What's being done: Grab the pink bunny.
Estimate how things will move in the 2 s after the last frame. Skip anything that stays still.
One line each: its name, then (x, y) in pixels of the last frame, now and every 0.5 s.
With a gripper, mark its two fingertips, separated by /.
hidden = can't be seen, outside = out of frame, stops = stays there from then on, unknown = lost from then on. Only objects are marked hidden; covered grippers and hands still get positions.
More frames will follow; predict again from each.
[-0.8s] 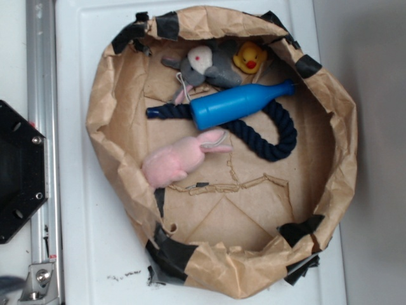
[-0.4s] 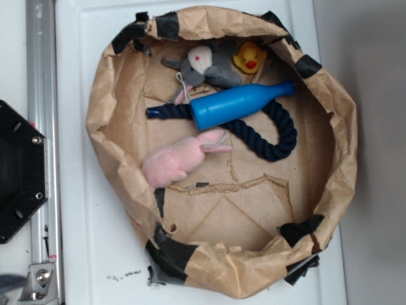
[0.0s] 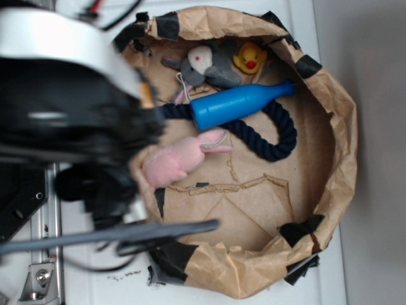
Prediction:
black robot gripper: (109, 186)/(95, 116) (153, 175)/(139, 109) (182, 172)/(167, 111) (187, 180)/(172, 124) (190, 184)/(176, 132)

